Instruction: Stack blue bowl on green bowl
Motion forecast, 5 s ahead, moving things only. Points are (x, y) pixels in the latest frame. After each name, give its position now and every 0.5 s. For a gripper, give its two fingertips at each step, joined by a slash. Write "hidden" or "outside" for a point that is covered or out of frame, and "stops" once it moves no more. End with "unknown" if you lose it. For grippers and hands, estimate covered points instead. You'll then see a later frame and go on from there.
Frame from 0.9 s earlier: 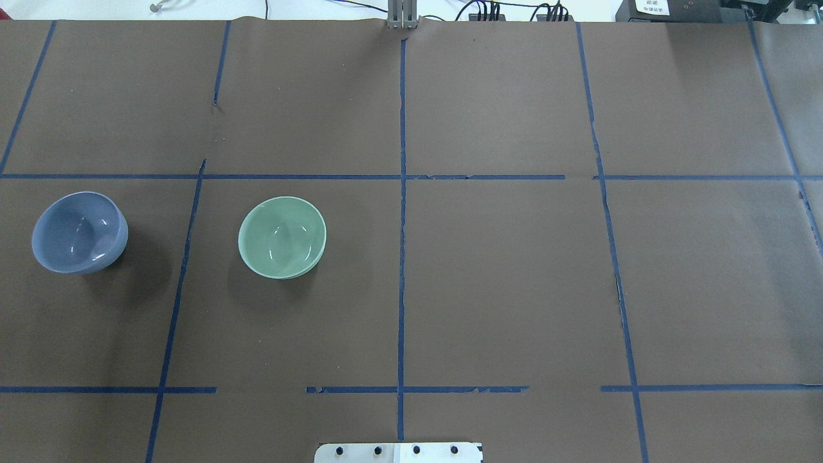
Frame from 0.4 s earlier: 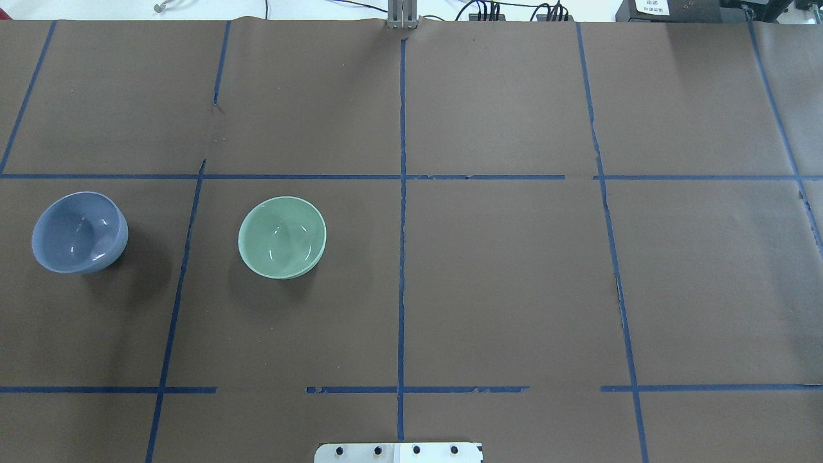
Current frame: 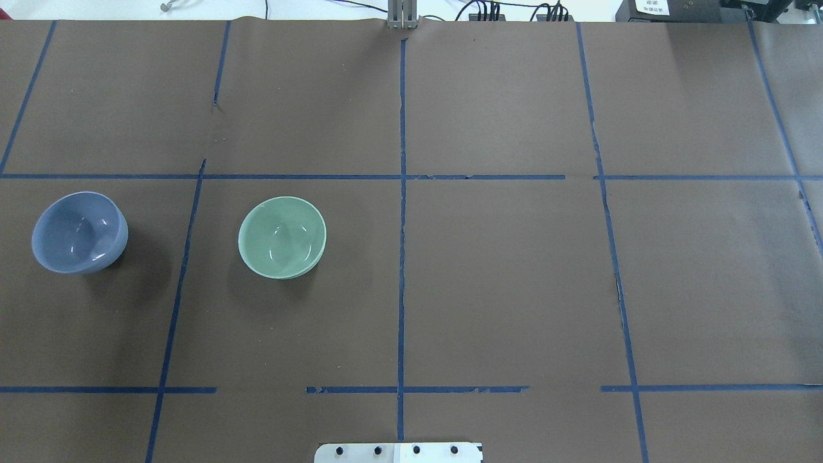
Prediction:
blue bowl: (80, 233) (80, 233) (80, 233) (80, 233) (75, 228) (67, 220) (55, 197) (33, 137) (101, 141) (224, 187) (258, 207)
robot's left gripper: outside outside outside/(11, 202) (15, 231)/(61, 230) (38, 239)/(64, 239) (54, 235)/(56, 235) (1, 185)/(4, 185) outside (48, 152)/(51, 151) (183, 202)/(186, 202) (222, 222)/(224, 222)

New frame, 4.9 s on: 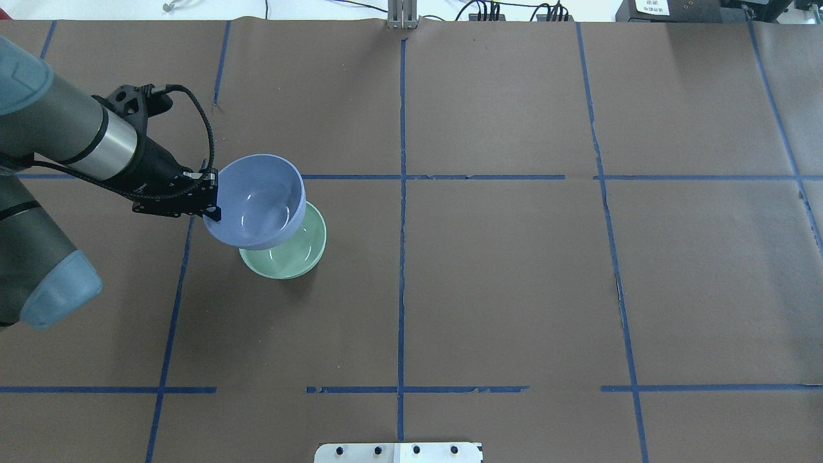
blue bowl: (255, 202) (268, 219) (275, 227) (279, 233) stops
robot's left gripper: (216, 216)/(218, 216) (230, 231)/(233, 231) (232, 234)/(235, 234) (232, 234)/(241, 232) (213, 232)/(257, 223) (188, 193)/(235, 183) (72, 138)/(123, 146) outside outside outside outside

